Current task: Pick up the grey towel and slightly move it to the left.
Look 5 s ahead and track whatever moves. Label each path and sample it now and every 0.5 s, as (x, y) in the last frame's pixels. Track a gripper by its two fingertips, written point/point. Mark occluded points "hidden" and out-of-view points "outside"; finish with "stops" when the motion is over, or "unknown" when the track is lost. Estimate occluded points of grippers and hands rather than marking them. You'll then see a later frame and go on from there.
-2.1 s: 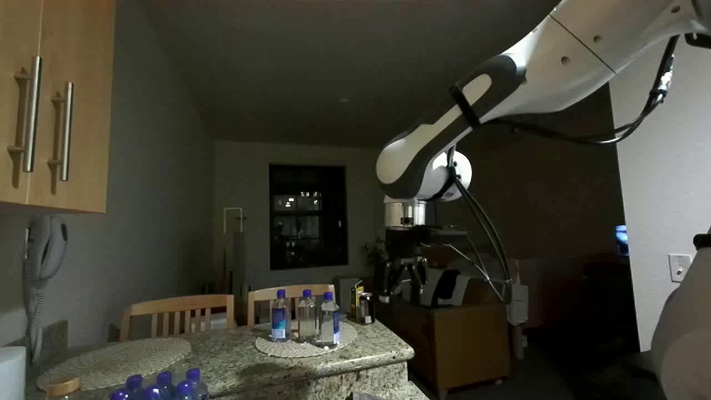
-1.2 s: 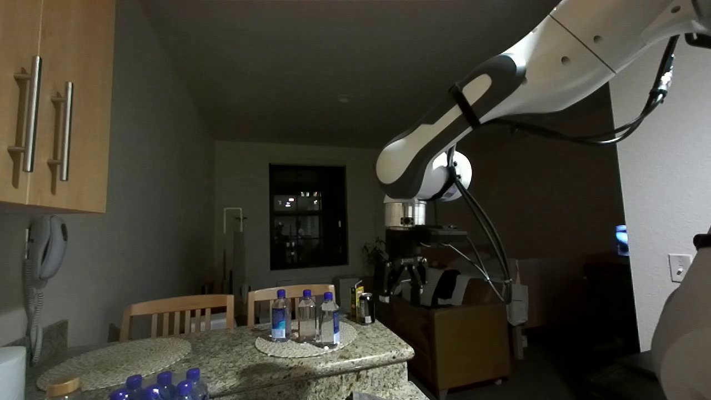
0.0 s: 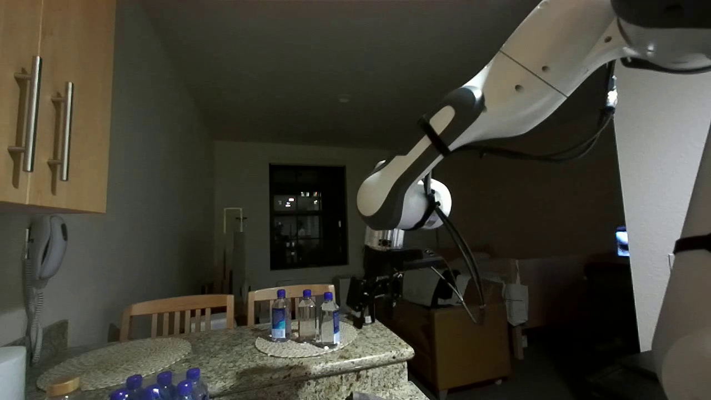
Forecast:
gripper: (387, 317)/(360, 326) (368, 340)/(342, 353) (363, 355)/(339, 370) (370, 363)/(347, 378) (396, 353)/(375, 368) (414, 349)/(395, 366) (427, 348)/(406, 364) (423, 350)/(400, 364) (422, 363)/(398, 378) outside outside

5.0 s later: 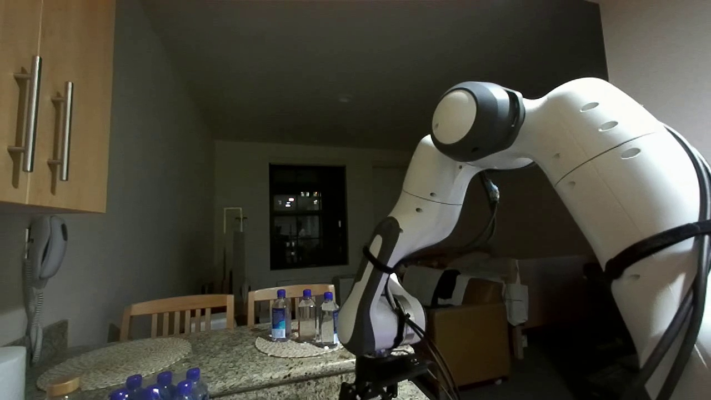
grey towel: hidden hidden hidden hidden hidden hidden hidden (321, 376) (302, 377) (291, 378) hidden
gripper: outside outside outside outside outside outside (339, 383)/(336, 385) (324, 345)/(322, 346) (306, 348)/(303, 350) (293, 382)/(290, 383) outside

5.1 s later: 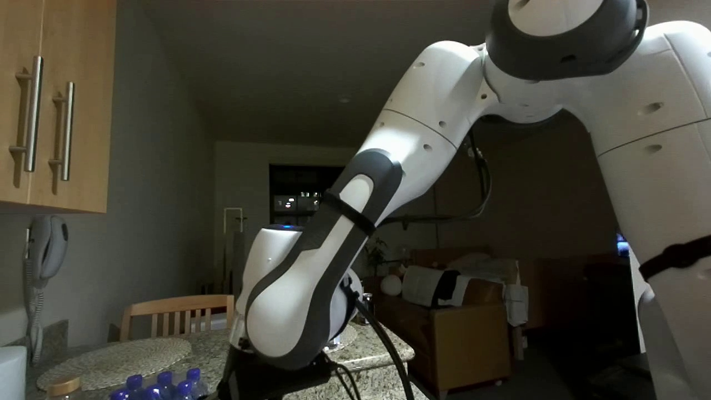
gripper: outside outside outside outside outside outside outside outside (245, 397)/outside (272, 376)/(219, 387) (298, 363)/(249, 375)

